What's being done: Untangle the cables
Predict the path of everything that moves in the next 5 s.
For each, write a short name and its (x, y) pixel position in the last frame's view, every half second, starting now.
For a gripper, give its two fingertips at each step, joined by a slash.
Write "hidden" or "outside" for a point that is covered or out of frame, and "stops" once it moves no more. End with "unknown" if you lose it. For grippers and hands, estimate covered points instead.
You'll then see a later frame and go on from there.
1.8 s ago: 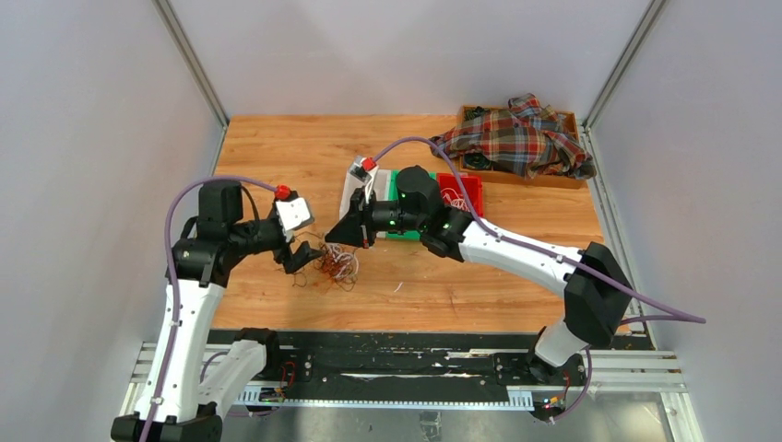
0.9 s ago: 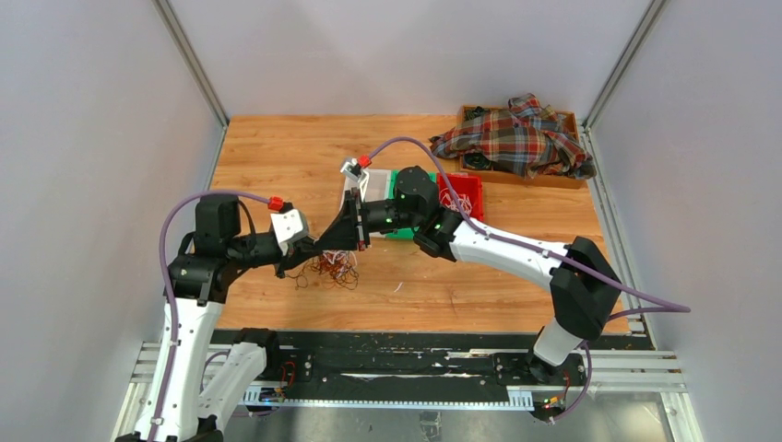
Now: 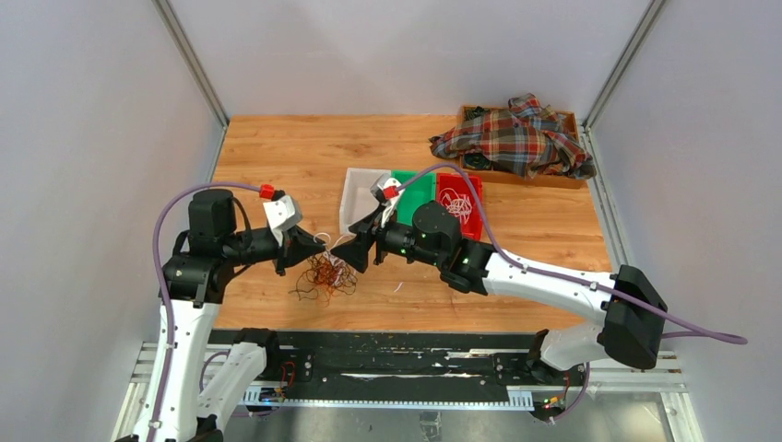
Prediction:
white cable: (332, 258) (329, 253) (328, 247) (334, 241) (340, 235) (319, 189) (298, 135) (288, 93) (346, 133) (394, 160) (420, 162)
thin black cable: (337, 276) (337, 276) (335, 272) (340, 264) (349, 264) (353, 264) (357, 269) stops
orange cable bundle: (326, 275) (326, 275) (325, 268) (339, 262) (348, 265) (352, 267) (355, 273) (358, 277) stops
robot's left gripper: (326, 246)/(326, 246) (326, 242)/(326, 243) (324, 229)/(324, 230) (319, 210)/(320, 210) (323, 206)/(324, 206) (310, 173)/(310, 173) (280, 114)/(281, 114) (231, 60)/(232, 60) (329, 135)/(329, 135) (396, 150)/(396, 150) (456, 118)/(456, 118)
robot's right gripper: (332, 250)/(348, 229) (328, 246)/(343, 227) (334, 244)/(352, 228) (336, 233)/(354, 211) (309, 231)/(322, 216) (332, 252)/(346, 240) (339, 266)/(355, 253) (339, 274)/(360, 258) (374, 221)/(398, 208) (424, 210)/(451, 204) (453, 218)/(482, 218)

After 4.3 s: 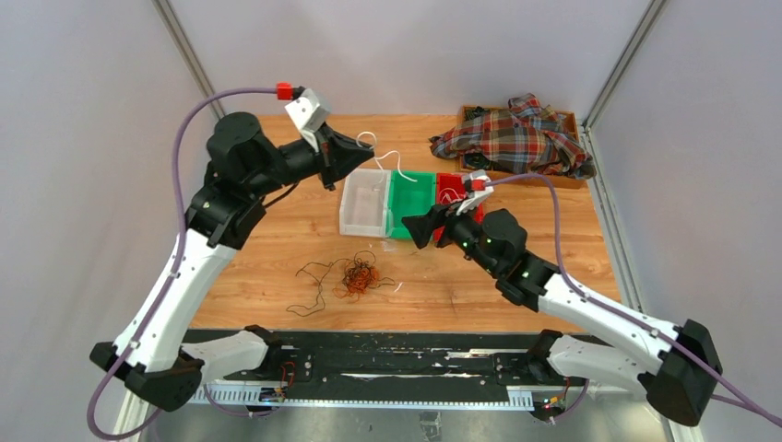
white cable: (386, 160) (412, 162) (437, 163) (462, 165) (458, 189) (458, 206) stops
robot's left gripper: (374, 150)/(374, 150) (443, 129)/(444, 129) (464, 112)/(464, 112) (463, 135)/(463, 135) (456, 173)/(456, 173) (457, 197)/(457, 198) (441, 185)/(455, 209) (360, 199)/(375, 230) (327, 257)/(335, 282) (329, 257)/(331, 264) (331, 260)/(331, 260)
robot's right gripper: (404, 217)/(430, 207) (446, 214)/(475, 212) (460, 232)/(488, 233) (483, 240)/(511, 243) (488, 244)/(517, 248) (490, 241)/(520, 245) (492, 239)/(522, 243) (455, 243)/(485, 242) (436, 248)/(462, 245) (433, 253)/(458, 249) (427, 247)/(453, 242)

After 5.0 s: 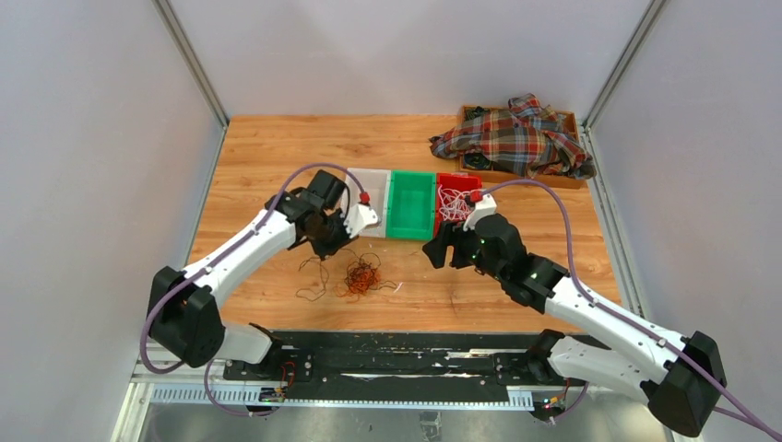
thin black cable: (323, 272) (338, 259) (347, 253) (344, 259) (339, 252) (343, 243) (344, 222) (331, 177) (311, 138) (310, 133) (297, 123)
thin black cable: (365, 272) (368, 276) (368, 279) (364, 281) (354, 270) (351, 271) (365, 286) (364, 281) (356, 255) (348, 250) (345, 250)
orange cable bundle: (360, 278) (363, 273) (363, 269) (360, 267) (355, 256) (350, 257) (370, 278) (367, 275) (357, 260) (350, 254) (348, 255)
robot's left gripper: (335, 253)/(335, 253) (347, 210)/(347, 210) (350, 214)/(350, 214) (352, 217)/(352, 217) (355, 211)/(355, 211) (354, 199)/(354, 199) (344, 162)/(344, 162) (318, 92)/(318, 92) (273, 30)/(273, 30) (274, 33)/(274, 33) (259, 20)/(259, 20)
robot's right gripper: (425, 246)/(450, 241) (385, 233)/(405, 217) (354, 233)/(367, 214) (348, 229)/(357, 219) (339, 235)/(345, 228) (340, 249)/(345, 244) (359, 272)/(369, 264) (364, 281)/(375, 274) (366, 282)/(377, 275) (344, 238)/(363, 218) (322, 233)/(331, 225)

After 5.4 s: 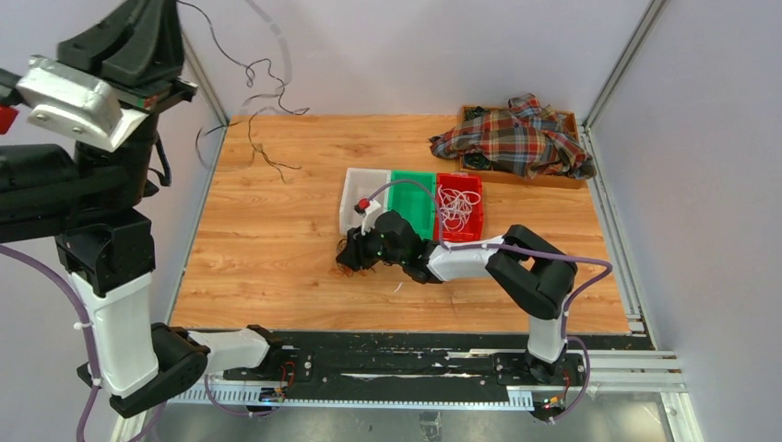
thin black cable: (252, 93) (257, 98) (348, 143) (363, 168) (362, 164) (359, 167) (348, 169) (359, 177) (373, 180) (361, 178) (353, 180)
robot's left gripper: outside outside (327, 71)/(327, 71) (359, 94)/(359, 94) (358, 102)/(358, 102) (347, 97)/(347, 97) (335, 91)/(335, 91) (352, 98)/(352, 98) (363, 112)/(363, 112) (331, 109)/(331, 109) (325, 110)/(325, 110)
robot's right gripper: (336, 259)/(344, 254) (350, 277)/(359, 271) (366, 262)/(384, 250) (404, 252)/(426, 246) (417, 254)/(440, 249) (419, 253)/(442, 249) (421, 256)/(443, 252) (424, 257)/(446, 254) (432, 257)/(454, 254) stops

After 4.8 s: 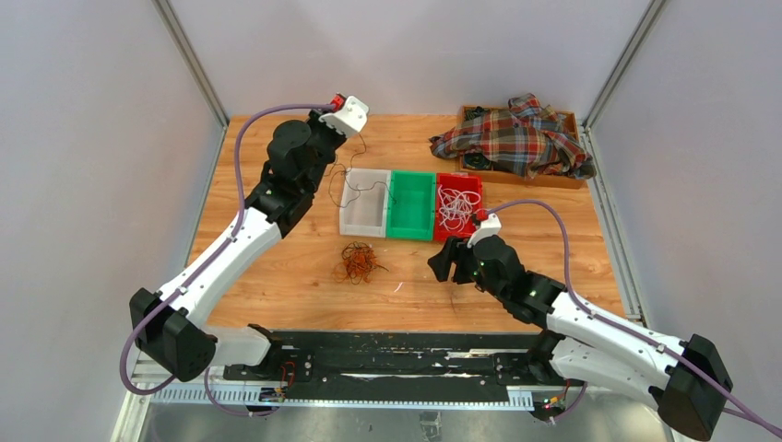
thin black cable: (354, 179) (350, 180) (343, 183) (351, 185) (372, 181) (366, 197) (364, 208) (364, 212) (364, 205) stops
robot's left gripper: (326, 109)/(326, 109) (320, 113)/(320, 113) (305, 117)/(305, 117) (338, 122)/(338, 122) (370, 120)/(370, 120) (364, 166)/(364, 166) (373, 168)/(373, 168) (368, 185)/(368, 185) (379, 171)/(382, 176) (369, 163)/(380, 185) (345, 167)/(358, 194)

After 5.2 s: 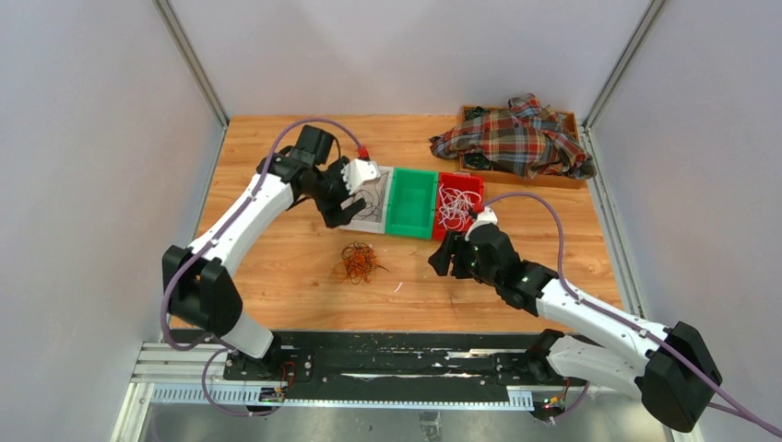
thin black cable: (358, 256) (358, 256) (358, 256) (359, 256) (359, 257) (350, 265) (350, 270) (362, 258) (367, 240) (345, 181) (313, 93)
orange cable bundle: (358, 263) (358, 263) (358, 263) (358, 262) (357, 263) (353, 272) (356, 278) (372, 275) (385, 285) (385, 279) (385, 278)
robot's left gripper: (339, 196)/(350, 223) (350, 233)/(355, 254) (362, 235)/(361, 250) (365, 247)/(362, 257) (360, 238)/(360, 238) (350, 237)/(350, 237) (350, 240)/(350, 240) (353, 224)/(353, 224) (348, 185)/(348, 185) (321, 105)/(321, 105) (266, 32)/(266, 32)
robot's right gripper: (431, 258)/(451, 258) (435, 287)/(453, 282) (436, 275)/(449, 269) (439, 268)/(451, 264) (433, 262)/(446, 258) (378, 261)/(398, 243) (364, 246)/(382, 231) (355, 241)/(372, 231) (371, 260)/(388, 251) (371, 260)/(389, 252) (375, 267)/(393, 258)

